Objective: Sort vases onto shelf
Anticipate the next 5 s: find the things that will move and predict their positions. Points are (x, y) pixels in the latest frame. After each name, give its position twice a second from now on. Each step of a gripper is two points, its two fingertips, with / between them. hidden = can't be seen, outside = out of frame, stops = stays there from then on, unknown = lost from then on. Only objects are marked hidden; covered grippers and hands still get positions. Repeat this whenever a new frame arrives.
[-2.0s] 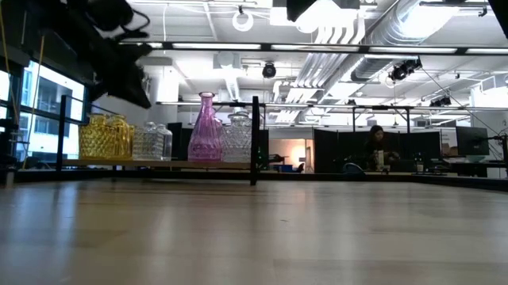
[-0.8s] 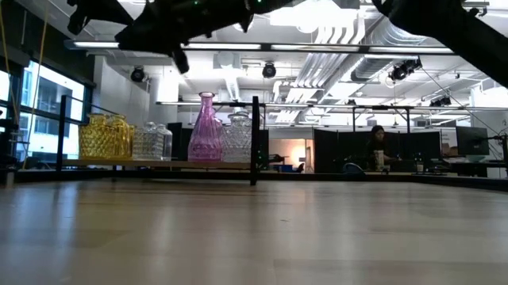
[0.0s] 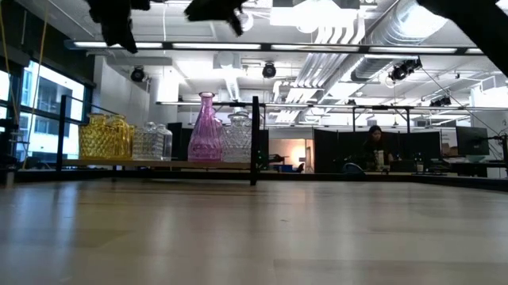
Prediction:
robot's left gripper: (136, 53)/(136, 53) (144, 85)/(144, 85) (154, 101)/(154, 101) (143, 120)/(143, 120) (143, 129)/(143, 129) (147, 129)/(147, 129) (142, 133)/(142, 133) (146, 134)/(146, 134) (145, 134)/(145, 134) (147, 134)/(147, 134) (157, 84)/(157, 84)
robot's right gripper: (183, 15)/(185, 18) (217, 26)/(218, 28) (231, 32)/(233, 34) (244, 20)/(246, 22) (245, 20)/(247, 22) (245, 21)/(247, 23) (245, 21)/(247, 23) (246, 21)/(248, 23) (246, 21)/(248, 23) (245, 21)/(247, 23) (262, 20)/(263, 23)

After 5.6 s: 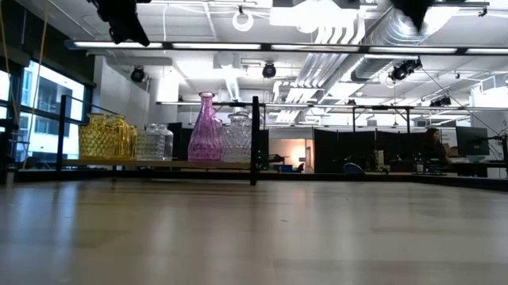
clear ribbed glass vase: hidden hidden hidden hidden hidden (469, 162) (280, 161) (194, 150) (183, 152) stops
robot's left gripper: (149, 46)/(149, 46) (144, 59)/(144, 59) (136, 76)/(136, 76) (136, 76)/(136, 76) (136, 76)/(136, 76) (136, 75)/(136, 75) (132, 72)/(132, 72) (129, 97)/(129, 97) (151, 102)/(151, 102) (171, 116)/(171, 116) (166, 120)/(166, 120)
robot's right gripper: (407, 29)/(412, 37) outside outside outside outside (458, 138)/(458, 138) (282, 136)/(282, 136) (196, 125)/(197, 125) (187, 124)/(187, 125) (189, 124)/(189, 125) (194, 125)/(196, 128)

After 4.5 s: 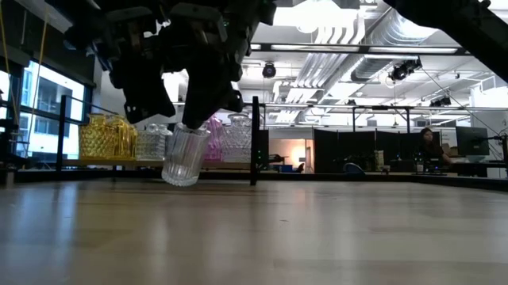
clear ribbed glass vase: (186, 154) (183, 151) (182, 150) (212, 161) (201, 158) (203, 158) (209, 159) (227, 160) (222, 157) (215, 157) (227, 158)
robot's left gripper: (171, 116)/(171, 116) (166, 120)/(166, 120) (138, 104)/(138, 104) (137, 82)/(137, 82) (137, 82)/(137, 82) (137, 82)/(137, 82) (145, 120)/(145, 120) (161, 122)/(161, 122) (161, 122)/(161, 122) (153, 127)/(153, 127) (140, 134)/(140, 134)
robot's right gripper: (189, 124)/(189, 125) (194, 125)/(196, 128) (188, 123)/(191, 127) (215, 136)/(217, 139) (205, 131)/(208, 135) (203, 129)/(210, 138) (203, 129)/(211, 138) (224, 130)/(233, 140) (218, 125)/(226, 136) (221, 126)/(224, 135) (228, 135)/(229, 140)

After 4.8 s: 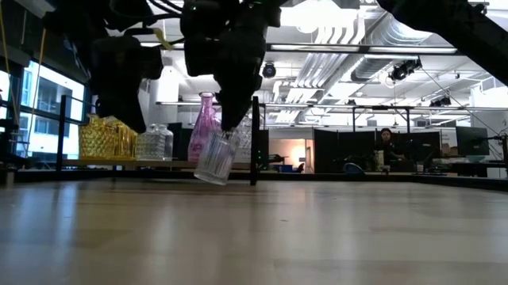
clear ribbed glass vase: (217, 157) (241, 160) (245, 161) (249, 163) (252, 165) (254, 166) (254, 166) (254, 166) (250, 166) (217, 165) (191, 154)
robot's left gripper: (143, 132)/(143, 132) (141, 135)/(141, 135) (143, 136)/(143, 136) (145, 135)/(145, 135) (149, 132)/(149, 132) (201, 97)/(201, 97) (242, 106)/(238, 102) (252, 127)/(246, 125) (251, 149)/(245, 150) (208, 157)/(207, 156) (166, 145)/(166, 144)
robot's right gripper: (227, 131)/(226, 137) (248, 138)/(247, 142) (252, 135)/(248, 139) (247, 126)/(241, 131) (238, 108)/(239, 110) (266, 32)/(276, 39) (281, 14)/(292, 21) stops

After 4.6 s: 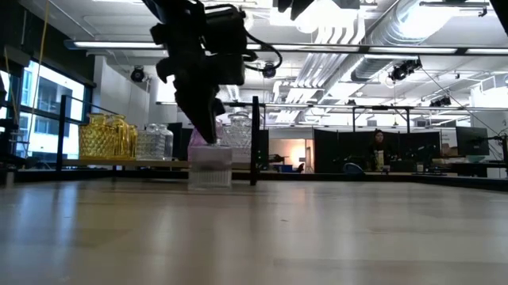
clear ribbed glass vase: (210, 165) (187, 152) (164, 139) (146, 130) (144, 137) (143, 142) stops
robot's left gripper: (202, 156)/(201, 155) (153, 141)/(153, 141) (135, 125)/(135, 125) (141, 112)/(141, 112) (137, 125)/(137, 125) (143, 126)/(143, 125) (144, 126)/(145, 125) (158, 94)/(159, 92) (141, 22)/(142, 16) outside outside
robot's right gripper: (281, 14)/(291, 20) (281, 14)/(291, 21) (278, 13)/(288, 19) (276, 12)/(287, 19) (276, 11)/(287, 19) (276, 12)/(287, 19) (276, 12)/(287, 19) (270, 9)/(281, 16) outside outside outside

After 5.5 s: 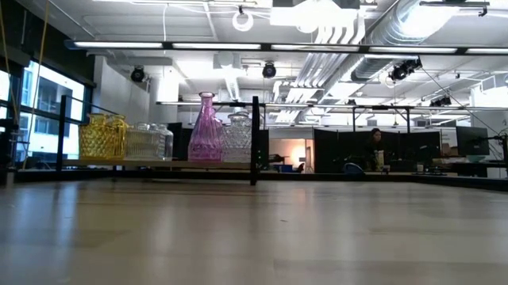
robot's left gripper: outside outside outside (6, 2)/outside (48, 9)/outside (114, 19)/(114, 10) (133, 76)/(135, 70) (141, 66)/(139, 58) (130, 48)/(124, 40) (120, 72)/(111, 65) (125, 106)/(118, 102)
robot's right gripper: outside outside outside outside outside outside/(416, 2) outside/(416, 2) outside/(411, 10) outside/(406, 21) (426, 28)/(403, 48) (419, 67)/(401, 82)

